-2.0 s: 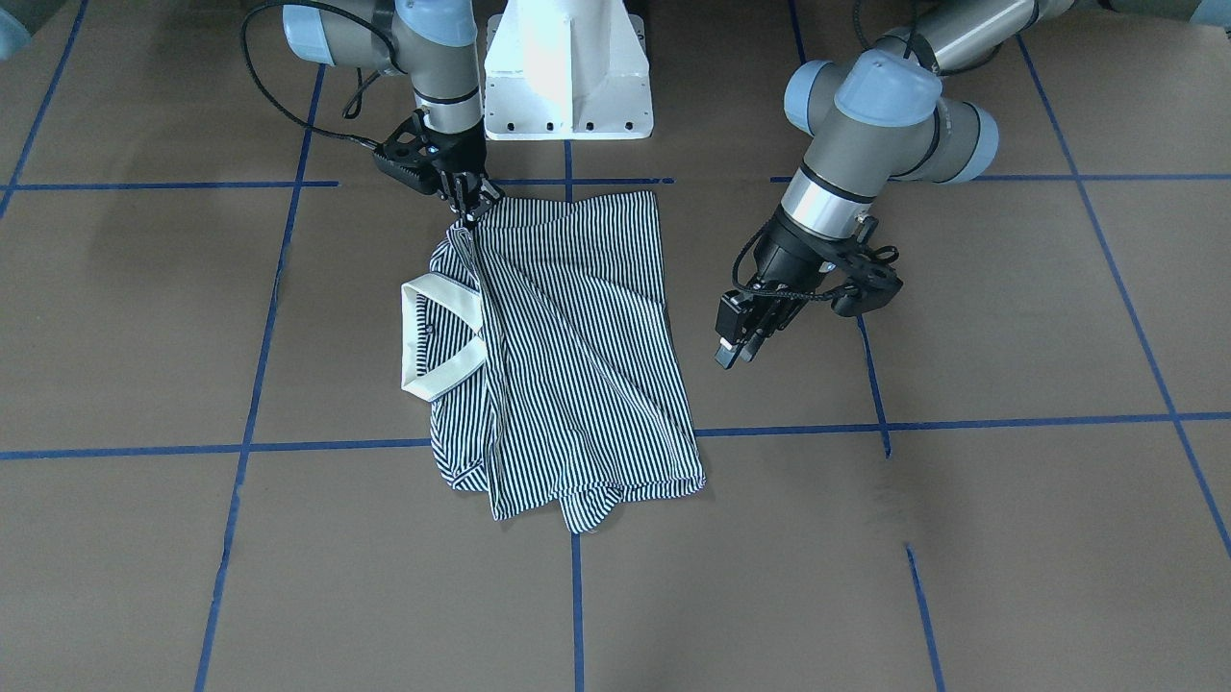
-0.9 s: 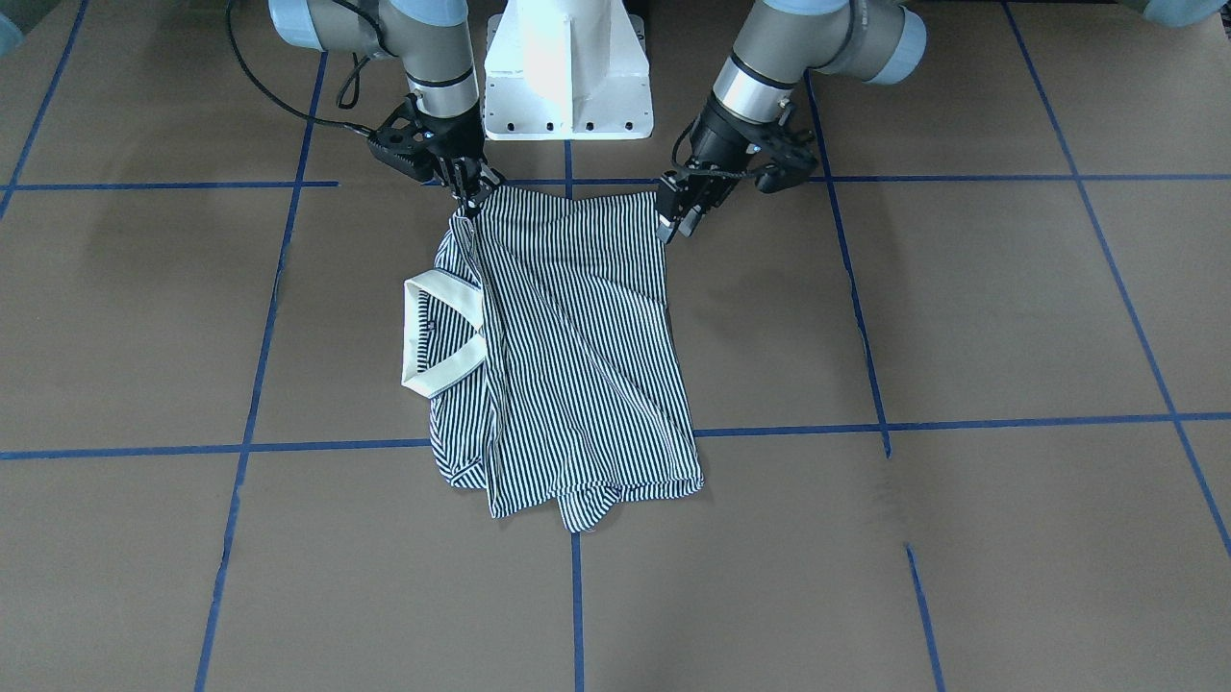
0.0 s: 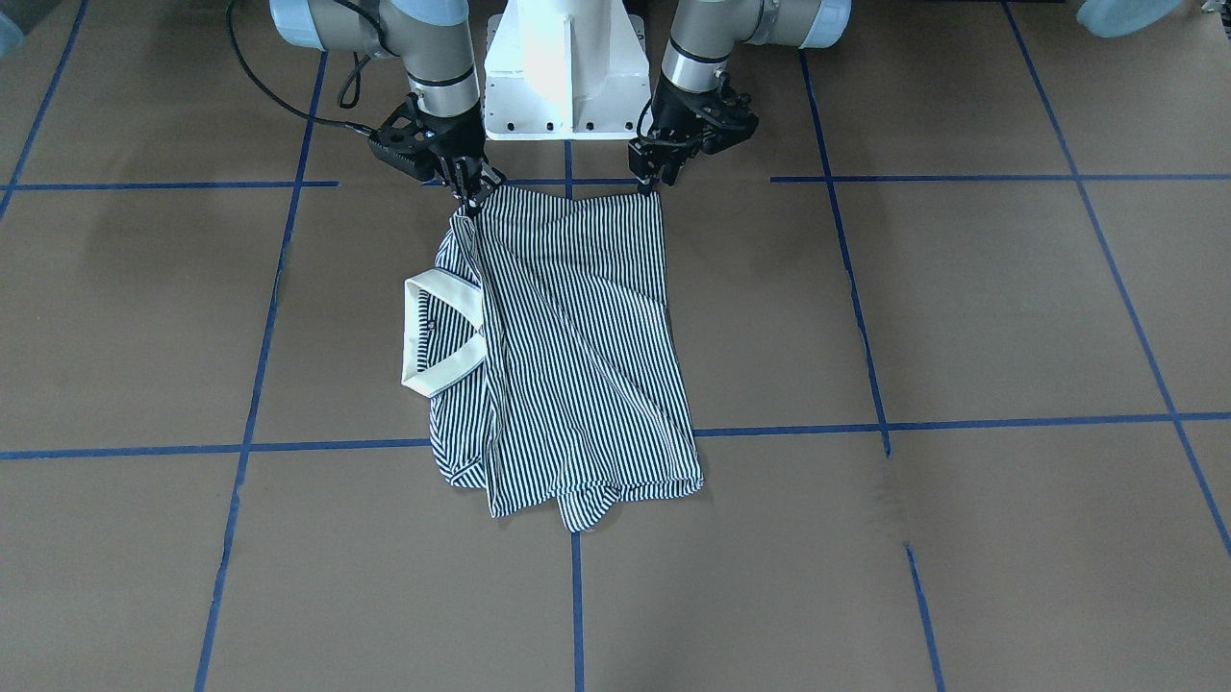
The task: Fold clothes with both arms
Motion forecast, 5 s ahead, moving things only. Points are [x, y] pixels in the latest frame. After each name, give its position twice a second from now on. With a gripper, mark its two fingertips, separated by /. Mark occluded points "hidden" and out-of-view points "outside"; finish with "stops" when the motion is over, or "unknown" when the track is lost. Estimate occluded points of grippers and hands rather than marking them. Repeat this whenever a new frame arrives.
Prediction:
striped shirt with white collar: [560, 354] [560, 354] [560, 354] [560, 354] [560, 346] [560, 334] [560, 322] [561, 331] [563, 353] [565, 376] [566, 385]
robot's left gripper: [666, 187]/[644, 197] [668, 194]/[646, 203] [665, 196]/[643, 206] [657, 205]/[640, 213] [641, 193]/[640, 193] [638, 121]/[637, 121] [644, 150]/[643, 150] [671, 256]/[670, 256] [705, 393]/[695, 397] [749, 439]/[722, 449] [673, 384]/[672, 384]
robot's right gripper: [474, 215]/[472, 214] [474, 215]/[473, 214] [474, 215]/[472, 214] [473, 216]/[471, 215] [470, 215]/[468, 214] [457, 168]/[455, 167] [465, 200]/[463, 199] [489, 314]/[487, 312] [507, 438]/[500, 431] [478, 512]/[432, 471] [448, 477]/[393, 436]

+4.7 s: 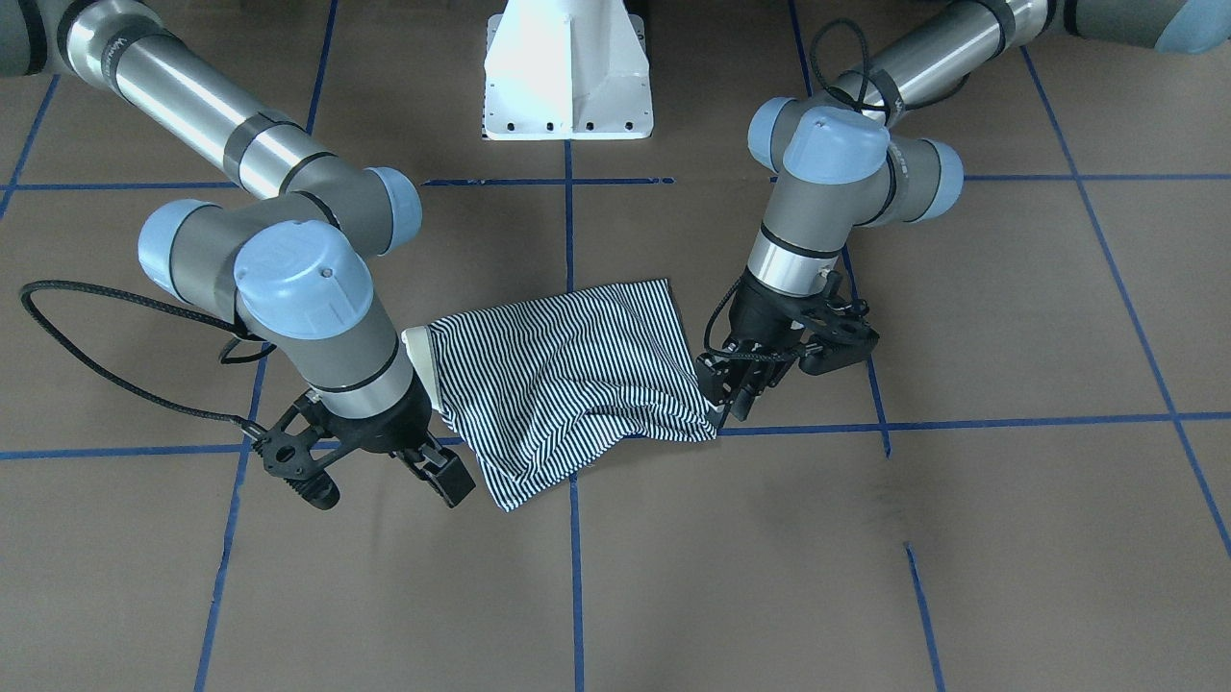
robot's left gripper: [734, 418]/[712, 425] [642, 364]/[641, 364] [610, 370]/[609, 371] [628, 439]/[628, 439] [665, 493]/[664, 493] [711, 449]/[710, 449] [739, 411]/[738, 411] [736, 406]/[736, 406] [739, 406]/[738, 406] [777, 390]/[776, 390] [901, 370]/[900, 370]
robot's right gripper: [457, 500]/[403, 455] [454, 468]/[398, 429] [460, 458]/[403, 421] [464, 450]/[408, 415] [474, 440]/[417, 407] [530, 400]/[477, 374] [563, 406]/[547, 398] [568, 412]/[568, 412] [561, 484]/[561, 484] [464, 548]/[464, 548] [204, 543]/[204, 543]

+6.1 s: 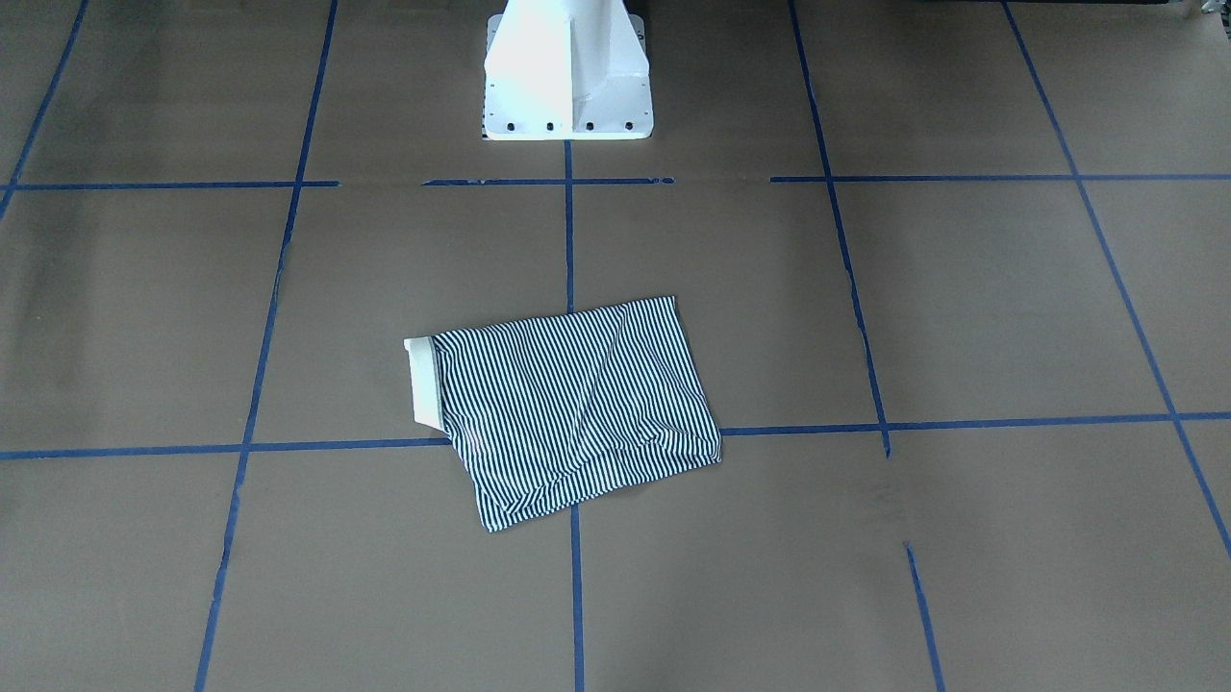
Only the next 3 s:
robot's left gripper: outside outside outside/[1181, 181] [1216, 198]/[1149, 185] outside/[1163, 197] outside/[1205, 204] outside/[1229, 196]

